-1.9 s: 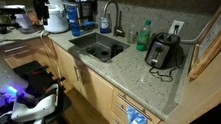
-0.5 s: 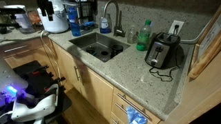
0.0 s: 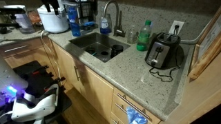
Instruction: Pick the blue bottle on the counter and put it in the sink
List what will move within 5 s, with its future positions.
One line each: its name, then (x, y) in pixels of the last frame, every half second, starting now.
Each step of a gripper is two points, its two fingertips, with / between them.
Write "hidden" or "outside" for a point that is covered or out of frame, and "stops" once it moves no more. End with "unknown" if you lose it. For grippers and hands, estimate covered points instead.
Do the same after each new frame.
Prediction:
gripper: (57, 15)/(50, 12) (58, 15)/(51, 12) (60, 14)/(52, 11) (61, 7)/(53, 5) (64, 1)/outside (68, 0)/outside (68, 1)/outside (69, 2)/(62, 1) (72, 6)/(65, 5) (72, 8)/(65, 8) (73, 8)/(66, 7)

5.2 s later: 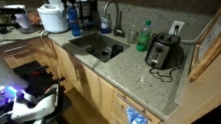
blue bottle: (74, 22) (74, 22) (74, 22) (74, 22) (74, 22) (74, 22) (74, 22) (74, 22) (74, 20) (73, 18) (72, 16)
gripper: (74, 8)/(67, 8) (74, 8)/(67, 7) (73, 7)/(68, 7) (74, 6)/(67, 5) (74, 6)/(67, 5) (75, 8)/(68, 7) (75, 9)/(69, 8) (74, 9)/(69, 8) (74, 8)/(69, 7) (73, 3)/(68, 2) (71, 0)/outside

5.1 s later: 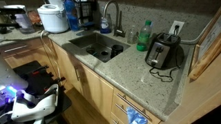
blue bottle: (72, 15) (73, 15) (77, 16) (80, 17) (83, 19) (86, 22) (88, 26) (89, 29) (90, 30) (93, 31) (95, 33)
gripper: outside outside outside (77, 1)/(73, 1) (83, 3)/(79, 2) (87, 8)/(83, 7) (89, 14)/(84, 13) (89, 18)/(85, 17) (92, 18)/(88, 16) (94, 20)/(90, 18) (97, 22)/(93, 20)

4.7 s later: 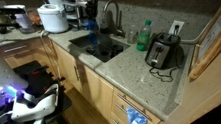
blue bottle: (94, 32) (96, 33) (96, 34) (96, 34) (94, 35) stops
gripper: (95, 21)/(91, 19) (98, 22)/(94, 21) (99, 23)/(95, 22) (97, 23)/(94, 22) (96, 25)/(92, 24) (95, 26)/(92, 25) (96, 25)/(91, 23) (96, 22)/(90, 20) (90, 17)/(85, 16) (80, 13)/(74, 13) (74, 13)/(68, 12)

